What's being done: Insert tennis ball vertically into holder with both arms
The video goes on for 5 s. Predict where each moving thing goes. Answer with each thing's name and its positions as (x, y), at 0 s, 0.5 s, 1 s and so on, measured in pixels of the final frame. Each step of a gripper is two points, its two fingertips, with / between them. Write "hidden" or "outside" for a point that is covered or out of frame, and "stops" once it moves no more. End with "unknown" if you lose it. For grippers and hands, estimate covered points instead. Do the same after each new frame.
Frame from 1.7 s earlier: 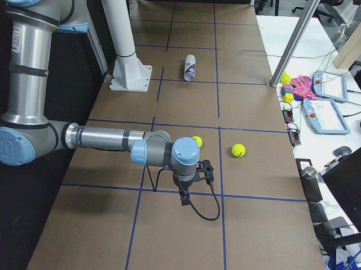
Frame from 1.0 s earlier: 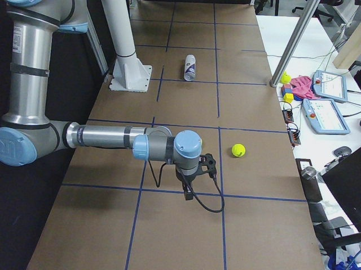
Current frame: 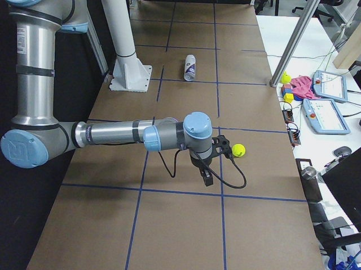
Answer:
robot's left gripper: (223, 4)/(216, 8) (222, 24)/(212, 27) (215, 40)/(203, 43) (206, 50)/(194, 53) (198, 57)/(186, 60) (197, 63)/(184, 66) (196, 68)/(184, 70) (195, 70)/(183, 73) (195, 74)/(183, 76) stops
robot's right gripper: (200, 164)/(207, 183) (198, 166)/(206, 184) (197, 167)/(204, 185) (196, 167)/(203, 186) (195, 168)/(202, 187) stops

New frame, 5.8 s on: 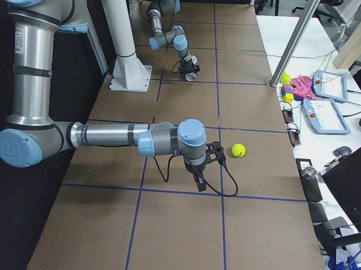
clear tennis ball can: (191, 68) (195, 63) (198, 59) (200, 54) (201, 49) (201, 54) (201, 60) (201, 66) stops
robot's left gripper: (197, 76)/(187, 79) (201, 69)/(191, 72) (206, 59)/(195, 65) (208, 49)/(197, 54) (209, 42)/(197, 46) (211, 52)/(201, 55) (208, 59)/(199, 62) stops
robot's right gripper: (194, 169)/(201, 188) (194, 169)/(201, 188) (194, 169)/(200, 188) (194, 169)/(200, 188) (194, 169)/(201, 188) (194, 164)/(201, 183) (194, 163)/(201, 182) (195, 162)/(202, 181) (201, 142)/(208, 160) (209, 122)/(215, 137) (209, 127)/(214, 140)

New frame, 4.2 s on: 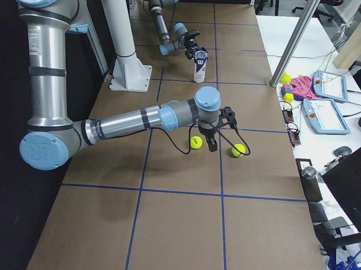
yellow tennis ball: (196, 142) (196, 142) (196, 142) (196, 142) (196, 142) (196, 142) (198, 128) (200, 111) (203, 88) (205, 64) (207, 45)
robot's right gripper: (207, 128)/(213, 144) (210, 124)/(215, 138) (205, 129)/(210, 142) (199, 132)/(204, 145) (195, 137)/(200, 149) (194, 140)/(198, 149) (196, 128)/(200, 136) (201, 97)/(204, 105) (203, 63)/(204, 71) (209, 45)/(208, 52) (205, 45)/(205, 52)

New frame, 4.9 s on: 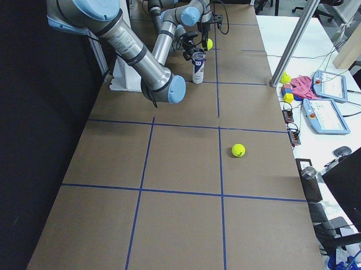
yellow tennis ball: (207, 44) (204, 55) (201, 66) (198, 77) (197, 78) (197, 78) hidden hidden (197, 78) stops
robot's right gripper: (206, 45)/(205, 51) (201, 48)/(201, 54) (200, 49)/(200, 56) (200, 46)/(199, 55) (203, 45)/(203, 54) (217, 59)/(220, 69) (232, 90)/(239, 101) (242, 126)/(251, 138) (237, 140)/(245, 152) (232, 144)/(241, 155) (231, 147)/(240, 158)

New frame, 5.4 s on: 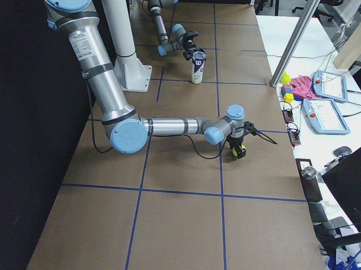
yellow tennis ball: (239, 151) (236, 129) (234, 108) (227, 85) (208, 57) (205, 52) (202, 48) (200, 46) (199, 56) (198, 66) (197, 71)
robot's right gripper: (232, 149)/(240, 158) (238, 137)/(244, 144) (236, 112)/(241, 120) (218, 78)/(221, 85) (204, 56)/(206, 63) (197, 49)/(198, 55) (196, 46)/(198, 52) (196, 44)/(198, 51) (195, 42)/(198, 52) (196, 41)/(199, 51) (202, 47)/(204, 57)

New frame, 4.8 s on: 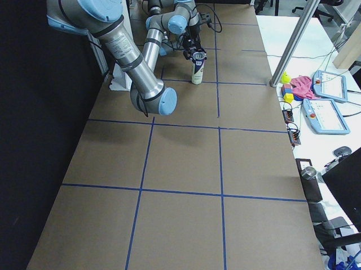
robot's left gripper: (206, 60)/(195, 64) (208, 57)/(197, 61) (208, 53)/(196, 56) (209, 46)/(197, 50) (211, 39)/(199, 44) (216, 31)/(205, 38) (223, 28)/(213, 36) (229, 24)/(219, 33) (231, 23)/(220, 32) (234, 15)/(224, 24) (235, 0)/(227, 8)
robot's right gripper: (199, 43)/(202, 53) (204, 51)/(207, 61) (209, 54)/(212, 64) (213, 62)/(218, 72) (219, 78)/(227, 89) (219, 99)/(229, 110) (211, 122)/(224, 135) (195, 147)/(205, 164) (182, 164)/(189, 184) (180, 167)/(186, 187) (183, 174)/(189, 195)

